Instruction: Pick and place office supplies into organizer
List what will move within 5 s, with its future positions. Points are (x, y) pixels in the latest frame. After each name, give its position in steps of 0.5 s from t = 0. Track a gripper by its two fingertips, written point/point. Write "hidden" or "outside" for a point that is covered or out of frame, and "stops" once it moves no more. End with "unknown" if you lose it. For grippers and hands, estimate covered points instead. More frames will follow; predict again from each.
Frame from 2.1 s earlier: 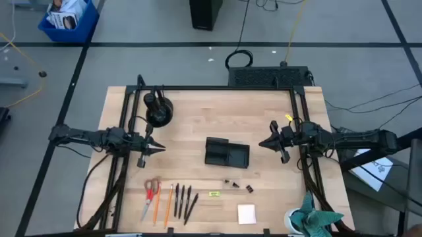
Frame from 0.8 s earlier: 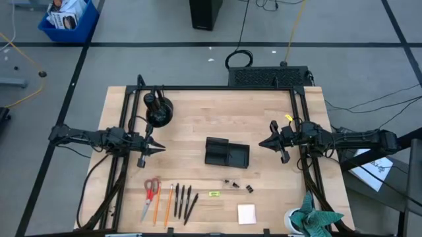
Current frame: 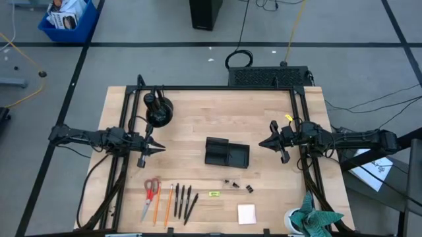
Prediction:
robot's left gripper: (166, 148)/(166, 150) (166, 148)/(166, 150) (166, 148)/(166, 150) (166, 148)/(166, 150) (166, 148)/(166, 150) (166, 148)/(166, 150) (166, 148)/(166, 150) (163, 142)/(163, 144) (159, 133)/(159, 135) (161, 126)/(162, 128) (161, 126)/(162, 128)
robot's right gripper: (258, 146)/(258, 146) (258, 146)/(258, 146) (259, 145)/(259, 145) (259, 145)/(259, 145) (259, 145)/(259, 145) (260, 144)/(260, 144) (260, 144)/(260, 144) (264, 141)/(264, 141) (243, 145)/(243, 136) (250, 187)/(248, 173) (244, 194)/(246, 181)

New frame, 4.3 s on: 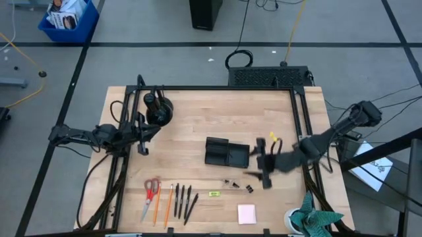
robot's right gripper: (244, 173)/(242, 159) (250, 197)/(250, 183) (241, 192)/(244, 181) (244, 195)/(247, 185) (249, 191)/(253, 184) (249, 189)/(252, 182) (251, 186)/(252, 184) (243, 185)/(243, 185) (219, 161)/(219, 161) (216, 159)/(216, 159) (217, 155)/(217, 155)

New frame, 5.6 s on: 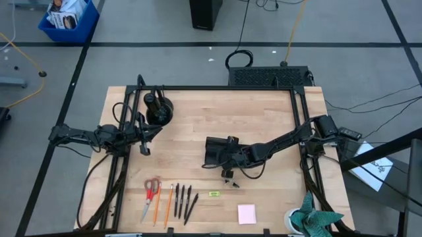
robot's right gripper: (219, 155)/(219, 155) (218, 155)/(218, 154) (218, 156)/(218, 153) (216, 172)/(217, 165) (219, 181)/(218, 173) (220, 184)/(219, 176) (221, 192)/(219, 184) (222, 190)/(221, 183) (221, 184)/(221, 178) (224, 182)/(224, 176) (225, 181)/(225, 175)

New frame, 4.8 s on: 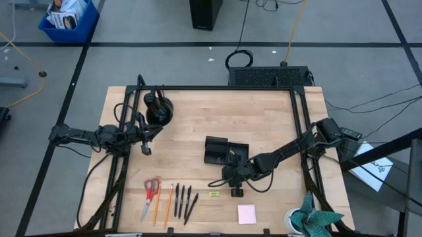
robot's right gripper: (225, 181)/(225, 175) (226, 181)/(226, 175) (224, 184)/(224, 178) (236, 187)/(237, 182) (231, 184)/(231, 179) (230, 187)/(230, 182) (230, 185)/(230, 183) (226, 183)/(226, 183) (209, 166)/(209, 166) (208, 157)/(208, 157) (209, 157)/(209, 157)

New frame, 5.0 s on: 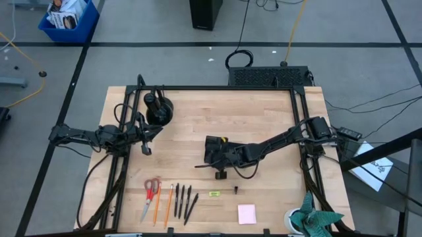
robot's right gripper: (209, 157)/(209, 157) (211, 156)/(211, 156) (211, 157)/(211, 155) (210, 156)/(210, 151) (221, 191)/(218, 186) (235, 195)/(231, 188) (240, 193)/(232, 183) (239, 192)/(233, 185) (235, 191)/(232, 187) (231, 193)/(229, 191) (232, 193)/(230, 190)

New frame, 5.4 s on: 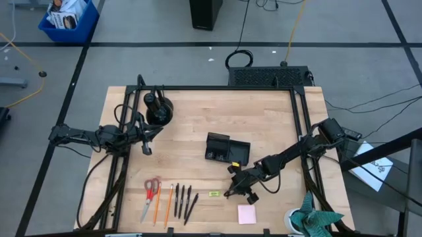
black binder clip: hidden hidden hidden (214, 165) (207, 158) hidden hidden hidden (218, 154) stops
robot's right gripper: (232, 194)/(229, 190) (231, 193)/(230, 191) (228, 189)/(228, 189) (219, 161)/(219, 161) (211, 155)/(211, 155) (217, 153)/(217, 153) (221, 156)/(221, 155) (218, 154)/(219, 151) (227, 171)/(227, 170) (240, 172)/(240, 172) (243, 165)/(243, 165)

